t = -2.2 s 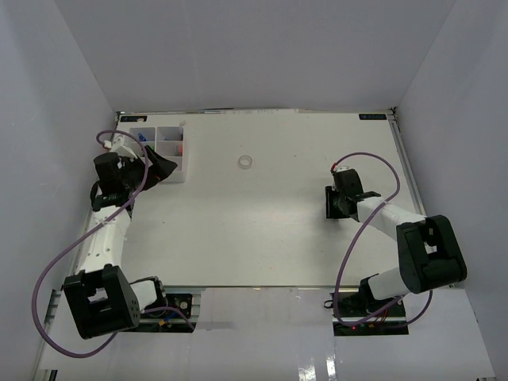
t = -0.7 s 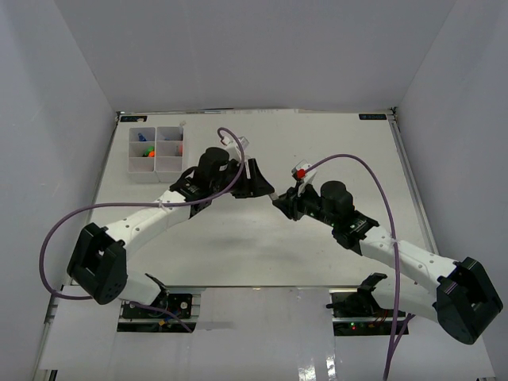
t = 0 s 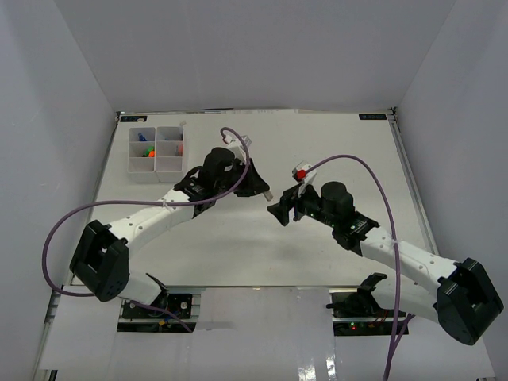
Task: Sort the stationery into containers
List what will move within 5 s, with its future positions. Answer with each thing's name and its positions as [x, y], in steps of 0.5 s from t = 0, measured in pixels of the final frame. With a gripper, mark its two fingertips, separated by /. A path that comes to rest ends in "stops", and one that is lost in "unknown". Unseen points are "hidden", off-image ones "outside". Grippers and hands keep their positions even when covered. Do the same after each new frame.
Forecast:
robot's left gripper: [266, 187]/[268, 186] [158, 159]/[160, 158] [130, 161]/[131, 160] [128, 162]/[136, 154] [158, 143]/[175, 134] [221, 150]/[237, 148] [236, 154]/[246, 154] [235, 158]/[242, 158] [236, 160]/[241, 160] [226, 158]/[228, 158] [184, 151]/[186, 151]
robot's right gripper: [267, 207]/[283, 192] [277, 209]/[297, 196] [278, 208]/[298, 197] [278, 208]/[299, 197] [281, 210]/[302, 199] stops

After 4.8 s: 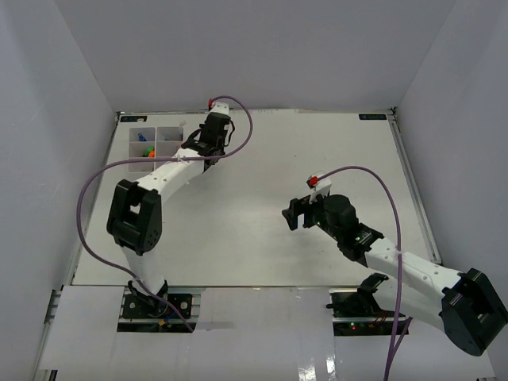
robot's left gripper: [209, 145]/[211, 145] [171, 162]/[173, 162] [157, 160]/[159, 159] [155, 159]/[157, 159] [155, 158]/[157, 158] [156, 154]/[158, 154] [162, 155]/[163, 155] [159, 160]/[165, 160] [157, 160]/[167, 161] [154, 150]/[169, 150] [146, 139]/[174, 135]
robot's right gripper: [283, 211]/[304, 201] [282, 212]/[303, 202] [282, 213]/[302, 202] [281, 214]/[301, 203] [281, 215]/[301, 203] [281, 215]/[301, 203] [281, 215]/[301, 203] [281, 215]/[301, 203] [281, 215]/[301, 203] [281, 215]/[301, 202] [294, 205]/[317, 195]

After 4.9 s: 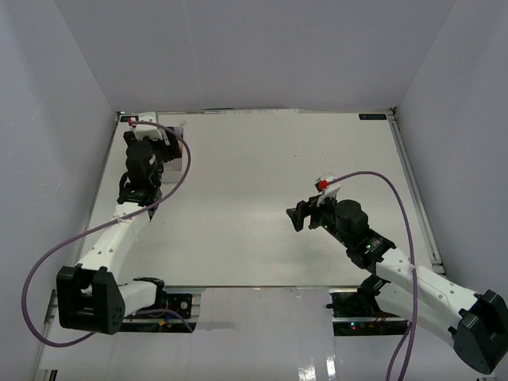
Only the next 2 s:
robot's left gripper: [148, 138]/[174, 135] [132, 153]/[163, 150] [130, 192]/[160, 188] [136, 201]/[165, 197] [136, 200]/[164, 196]
robot's right gripper: [287, 209]/[309, 198] [325, 186]/[353, 181] [356, 192]/[386, 188] stops

